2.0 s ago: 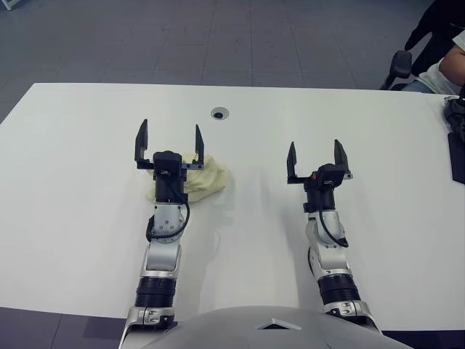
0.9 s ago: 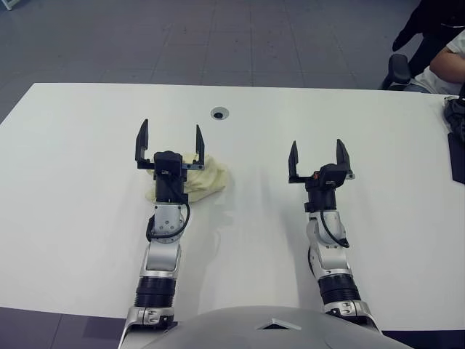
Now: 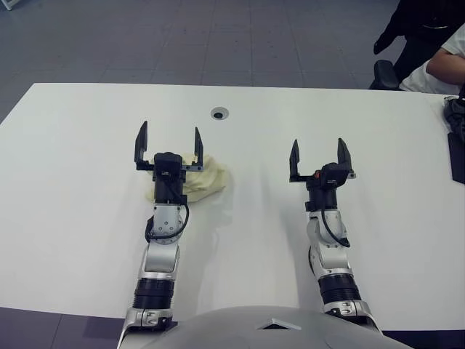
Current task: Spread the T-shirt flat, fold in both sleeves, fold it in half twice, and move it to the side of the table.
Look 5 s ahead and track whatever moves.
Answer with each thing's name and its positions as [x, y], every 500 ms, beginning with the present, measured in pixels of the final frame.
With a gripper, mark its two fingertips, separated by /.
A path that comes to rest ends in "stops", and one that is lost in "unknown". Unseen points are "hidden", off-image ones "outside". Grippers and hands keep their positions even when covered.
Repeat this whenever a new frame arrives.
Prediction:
pale yellow T-shirt: [187, 177] [187, 177] [204, 178] [255, 199] [265, 213] [264, 217] [264, 217] [264, 214] [266, 204] [267, 194] [266, 196]
left gripper: [146, 121]/[196, 127] [129, 140]/[165, 161] [156, 154]/[177, 180] [218, 178]/[231, 207] [231, 192]/[247, 228] [197, 167]/[222, 208] [159, 127]/[199, 165] [167, 132]/[205, 169] [187, 139]/[219, 178] [207, 146]/[233, 187] [227, 139]/[248, 177]
right gripper: [296, 139]/[340, 138] [315, 126]/[361, 129] [331, 118]/[379, 122] [343, 117]/[398, 114] [320, 144]/[360, 114] [294, 190]/[303, 150] [285, 201]/[281, 176] [290, 192]/[288, 178] [300, 172]/[299, 161] [310, 151]/[310, 144] [311, 158]/[310, 152]

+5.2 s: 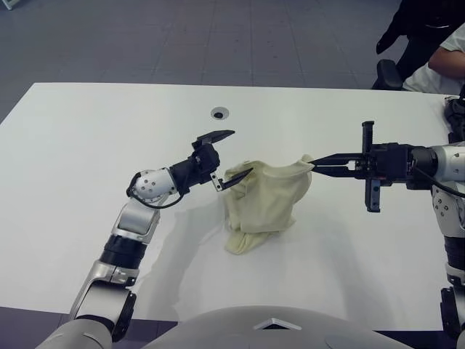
pale yellow T-shirt: [265, 200] [265, 200] [266, 139] [266, 78] [279, 18] [256, 166] [256, 198] [256, 217] [260, 219] [264, 222] [264, 222]
left gripper: [235, 132]/[254, 168] [244, 159]/[249, 174] [223, 79]/[227, 87] [203, 0]/[204, 0] outside [225, 215]/[225, 217] [222, 255]/[216, 271] [211, 238]/[207, 270] [198, 181]/[201, 222] [194, 186]/[200, 227] [182, 182]/[195, 224]
right gripper: [310, 169]/[308, 162] [309, 169]/[307, 162] [333, 100]/[332, 94] [357, 31]/[358, 25] outside [296, 216]/[294, 212] [306, 253]/[299, 231] [317, 270]/[308, 233] [335, 254]/[328, 212] [349, 222]/[351, 178] [348, 170]/[366, 123]

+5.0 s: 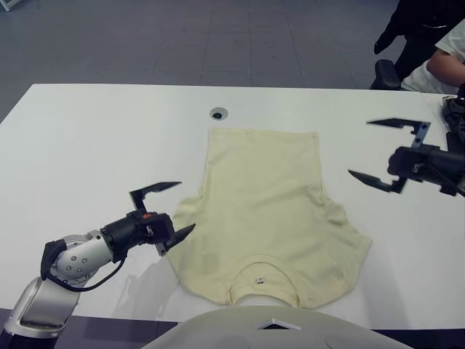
pale yellow T-shirt: [264, 222] [264, 222] [264, 222] [264, 222] [267, 222] [272, 223] stops
left gripper: [182, 182]/[195, 224] [133, 205]/[167, 196] [156, 230]/[177, 222] [164, 230]/[168, 228] [179, 223]/[182, 222] [214, 234]/[217, 235] [213, 223]/[226, 228] [181, 187]/[209, 196] [150, 152]/[193, 165] [146, 155]/[189, 166] [146, 159]/[189, 169]
right gripper: [348, 170]/[366, 123] [355, 107]/[413, 69] [354, 105]/[411, 68] [352, 104]/[409, 65] [347, 106]/[403, 67] [339, 112]/[391, 73] [342, 144]/[383, 109] [353, 192]/[379, 163] [364, 240]/[376, 217] [368, 247]/[373, 232] [370, 245]/[373, 239]

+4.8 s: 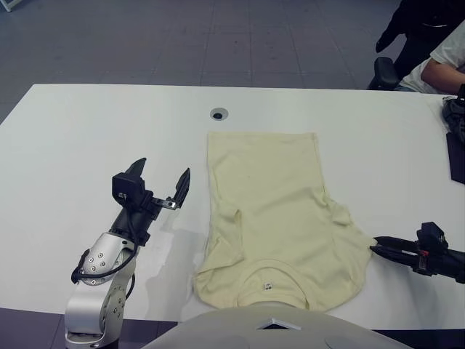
pale yellow T-shirt: [275, 225] [275, 225] [272, 225] [270, 225] [269, 225] [271, 227] [273, 228] [274, 229] [274, 229] [274, 229] [270, 235]
left gripper: [146, 158]/[189, 168] [146, 161]/[188, 170] [148, 161]/[189, 177] [150, 161]/[190, 184] [156, 168]/[192, 197] [180, 200]/[198, 234] [205, 232]/[205, 271] [217, 245]/[211, 287] [219, 255]/[214, 284] [216, 267]/[214, 278] [204, 285]/[204, 289]
right gripper: [370, 247]/[373, 238] [369, 243]/[372, 240] [353, 234]/[358, 224] [336, 226]/[344, 208] [325, 223]/[335, 198] [335, 244]/[340, 216] [344, 265]/[345, 234] [353, 272]/[352, 238] [348, 279]/[345, 248] [340, 287]/[334, 266] [340, 288]/[335, 276]

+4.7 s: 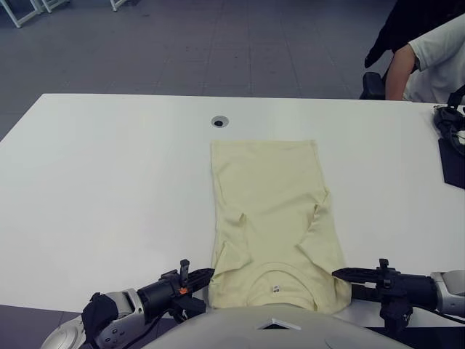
pale yellow T-shirt: [274, 229] [268, 239] [262, 249] [255, 228] [252, 209] [252, 207] [270, 202] [289, 217] [269, 242] [257, 225] [255, 219]
left gripper: [215, 270]/[214, 276] [197, 295]/[197, 298] [179, 319]/[179, 321] [185, 239]/[185, 242] [188, 168]/[191, 172] [181, 147]/[193, 153] [163, 132]/[192, 144] [158, 129]/[197, 147] [174, 143]/[210, 163] [183, 168]/[210, 190] [195, 207]/[201, 239]
right gripper: [339, 289]/[332, 273] [341, 288]/[337, 278] [344, 286]/[341, 282] [319, 222]/[315, 217] [305, 162]/[305, 157] [301, 157]/[312, 144] [297, 170]/[310, 143] [314, 212]/[315, 173] [290, 256]/[283, 212] [274, 236]/[274, 195] [290, 234]/[296, 192]

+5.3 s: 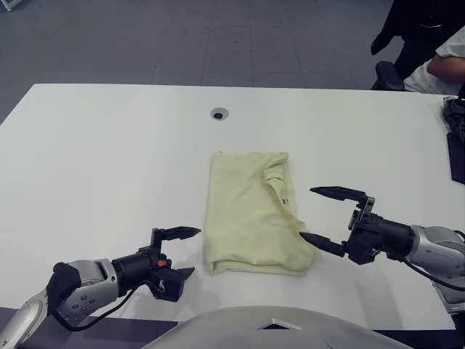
left gripper: [201, 230]/[195, 268] [219, 243]/[213, 263] [215, 257]/[214, 263] [220, 254]/[219, 264] [212, 236]/[212, 264] [212, 234]/[209, 273] [217, 234]/[211, 268] [220, 242]/[215, 260] [218, 254]/[214, 263] [217, 259]/[214, 268] [217, 263]/[214, 271]
right gripper: [299, 233]/[310, 190] [305, 266]/[301, 224] [306, 285]/[295, 241] [299, 282]/[291, 253] [294, 280]/[291, 269] [296, 274]/[295, 267] [298, 276]/[295, 260] [298, 280]/[293, 249] [298, 278]/[294, 250] [298, 275]/[296, 264] [302, 272]/[299, 267]

